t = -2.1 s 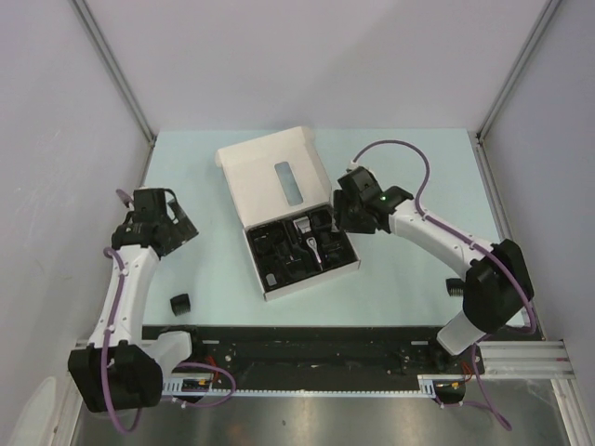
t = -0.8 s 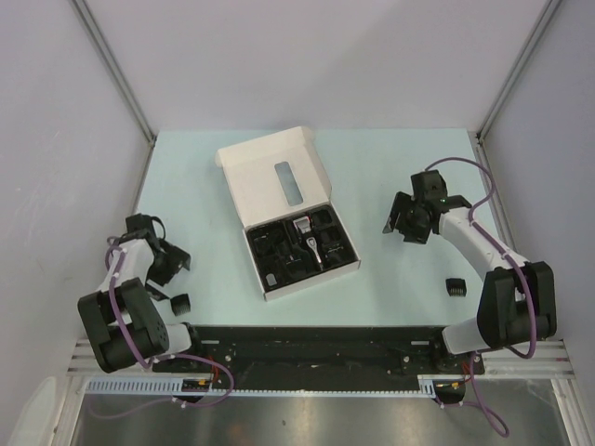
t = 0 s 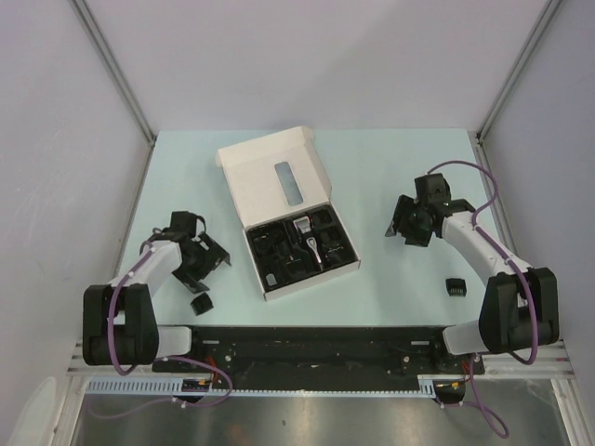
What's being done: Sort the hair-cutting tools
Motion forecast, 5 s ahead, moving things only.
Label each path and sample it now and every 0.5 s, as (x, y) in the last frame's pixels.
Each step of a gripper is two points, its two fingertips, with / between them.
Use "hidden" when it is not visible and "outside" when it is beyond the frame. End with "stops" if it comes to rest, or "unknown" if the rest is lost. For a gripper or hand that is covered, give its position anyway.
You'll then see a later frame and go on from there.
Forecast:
black comb guard: (202, 304) (202, 304) (202, 304) (202, 304) (204, 301) (215, 287) (224, 275) (224, 275) (225, 277) (227, 284) (229, 291)
robot's left gripper: (207, 287)/(227, 264) (185, 266)/(207, 247) (179, 282)/(195, 269) (190, 290)/(193, 288) (195, 293)/(196, 293) (195, 291)/(197, 288) (190, 272)/(197, 266) (203, 250)/(210, 248) (216, 264)/(221, 262) (217, 282)/(225, 278) (216, 286)/(217, 285)
robot's right gripper: (388, 234)/(406, 241) (385, 237)/(397, 240) (276, 279)/(283, 271) (214, 309)/(219, 302) (200, 320)/(204, 314) (207, 297)/(210, 293) (220, 293)/(225, 288) (255, 254)/(262, 250) (305, 253)/(312, 250) (326, 238)/(334, 236) (329, 245)/(337, 242)

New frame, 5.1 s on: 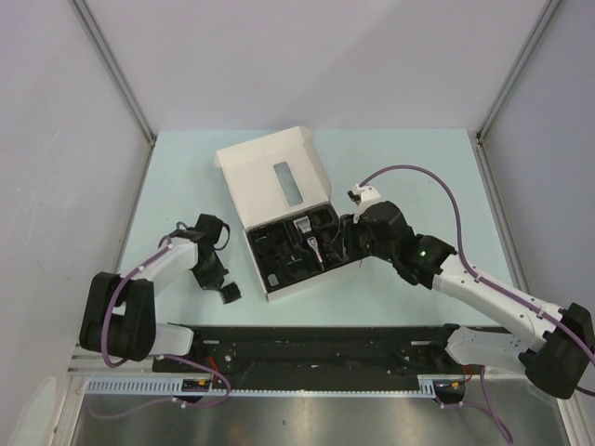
black comb guard: (230, 293) (240, 298) (245, 299) (245, 299) (246, 299) (248, 298) (249, 295) (247, 291) (250, 273) hidden hidden
robot's left gripper: (217, 288)/(217, 288) (235, 302)/(236, 302) (225, 296)/(250, 291) (228, 293)/(256, 294) (236, 298)/(261, 299) (239, 294)/(257, 293) (243, 291)/(259, 289) (238, 292)/(254, 290) (240, 271)/(256, 268) (246, 258)/(262, 255) (258, 251)/(274, 247)
robot's right gripper: (332, 244)/(339, 242) (341, 243)/(349, 241) (349, 239)/(358, 238) (352, 238)/(361, 237) (354, 237)/(363, 236) (356, 237)/(365, 237) (359, 241)/(369, 241) (371, 248)/(381, 249) (352, 259)/(362, 259) (338, 270)/(347, 269) (355, 260)/(364, 260)

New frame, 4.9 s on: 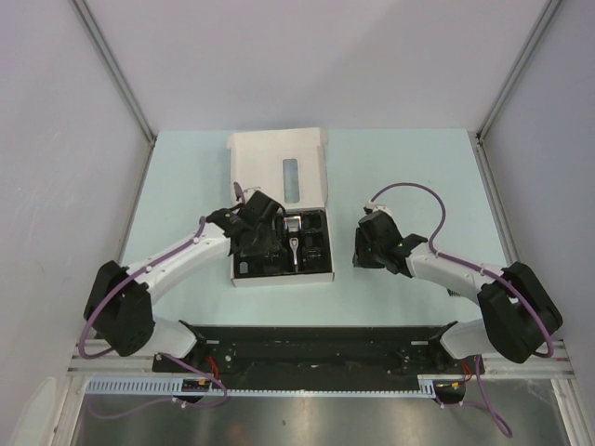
robot's left gripper: (256, 250)/(272, 247) (262, 253)/(277, 250) (263, 254)/(279, 251) (261, 258)/(279, 254) (258, 260)/(278, 256) (267, 256)/(273, 255) (266, 258)/(271, 257) (264, 242)/(277, 240) (244, 226)/(268, 223) (241, 229)/(272, 233) (237, 243)/(267, 251)
robot's right gripper: (354, 260)/(363, 261) (360, 264)/(369, 264) (363, 268)/(372, 269) (365, 271)/(374, 272) (365, 271)/(373, 272) (364, 272)/(373, 273) (364, 272)/(373, 273) (367, 264)/(376, 266) (415, 261)/(430, 271) (453, 252)/(473, 282) (465, 262)/(479, 293)

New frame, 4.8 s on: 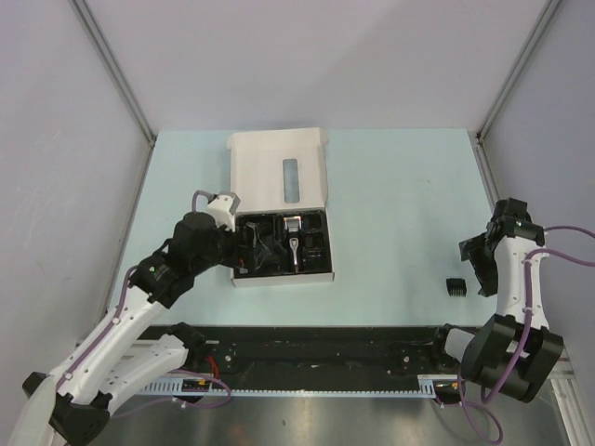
black comb guard: (456, 287) (456, 287) (456, 287) (459, 286) (461, 283) (463, 283) (463, 283) (437, 284) (416, 288) stops
robot's right gripper: (466, 261)/(481, 292) (466, 277)/(477, 307) (460, 277)/(471, 305) (444, 274)/(458, 298) (440, 264)/(454, 287) (473, 265)/(483, 284) (480, 281)/(484, 290) (451, 275)/(455, 283) (385, 268)/(389, 274) (416, 260)/(421, 268) (439, 288)/(439, 288)

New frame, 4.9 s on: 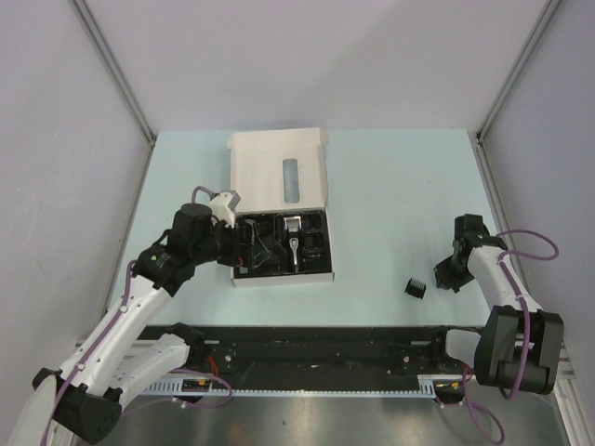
black comb guard: (416, 288) (407, 281) (393, 269) stops
robot's left gripper: (241, 248)/(268, 252) (243, 249)/(270, 253) (254, 250)/(278, 252) (303, 245)/(325, 247) (358, 254)/(374, 252) (372, 267)/(386, 261) (376, 266)/(385, 261) (379, 268)/(390, 263) (386, 267)/(392, 264) (390, 265)/(390, 265) (391, 261)/(391, 261)
robot's right gripper: (440, 286)/(440, 286) (417, 289)/(417, 289) (392, 277)/(392, 277) (401, 266)/(410, 274) (415, 270)/(417, 272) (408, 265)/(411, 267) (404, 266)/(407, 269) stops

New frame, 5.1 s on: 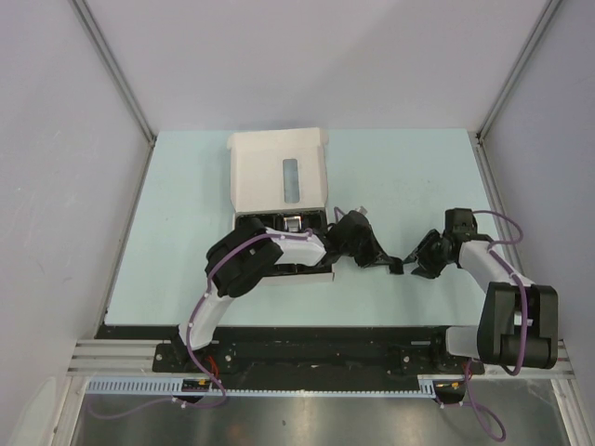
black comb guard: (396, 266) (382, 251) (335, 237) (310, 252) (313, 258) stops
robot's left gripper: (391, 261)/(391, 261) (383, 241)/(383, 241) (326, 233)/(326, 233) (303, 254)/(303, 254) (307, 258)/(307, 258) (309, 255)/(309, 255) (314, 256)/(314, 256) (309, 262)/(320, 255) (299, 251)/(312, 246) (266, 233)/(281, 227) (246, 236)/(263, 228)
robot's right gripper: (404, 262)/(413, 270) (418, 246)/(425, 256) (385, 244)/(393, 252) (378, 244)/(386, 252) (376, 245)/(385, 253) (377, 246)/(385, 254) (374, 249)/(383, 256) (372, 250)/(381, 257) (351, 249)/(353, 250) (314, 252)/(314, 252) (311, 256)/(311, 256)

